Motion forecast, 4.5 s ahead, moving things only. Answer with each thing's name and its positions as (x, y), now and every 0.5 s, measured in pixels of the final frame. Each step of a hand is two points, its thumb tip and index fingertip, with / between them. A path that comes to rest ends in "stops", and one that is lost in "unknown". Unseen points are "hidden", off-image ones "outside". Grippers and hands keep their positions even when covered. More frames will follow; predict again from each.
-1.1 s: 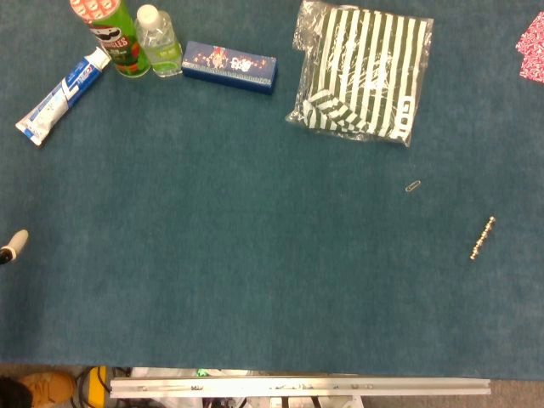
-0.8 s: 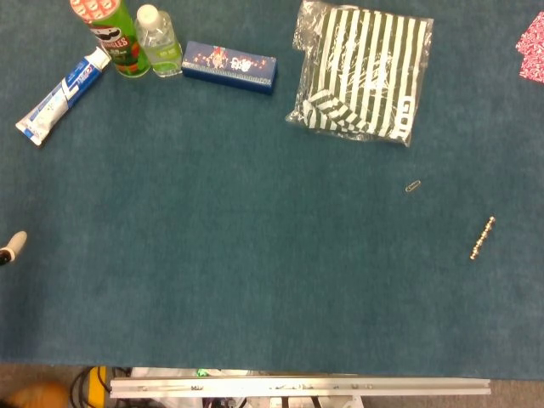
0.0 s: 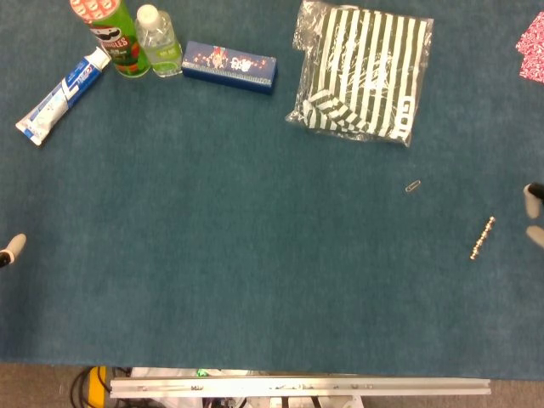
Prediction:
beaded metallic stick: (483, 238) (483, 238) (483, 238) (483, 238) (483, 238) (482, 238) (481, 237) (480, 234) (473, 219) (451, 196)
right robot hand: (530, 230)/(533, 214) (504, 255)/(500, 240) (495, 263)/(487, 249) (490, 258)/(479, 245) (486, 258)/(475, 246) (481, 257)/(472, 246) (475, 255)/(470, 247) (473, 252)/(469, 245) (464, 237)/(462, 230) (441, 214)/(439, 206)

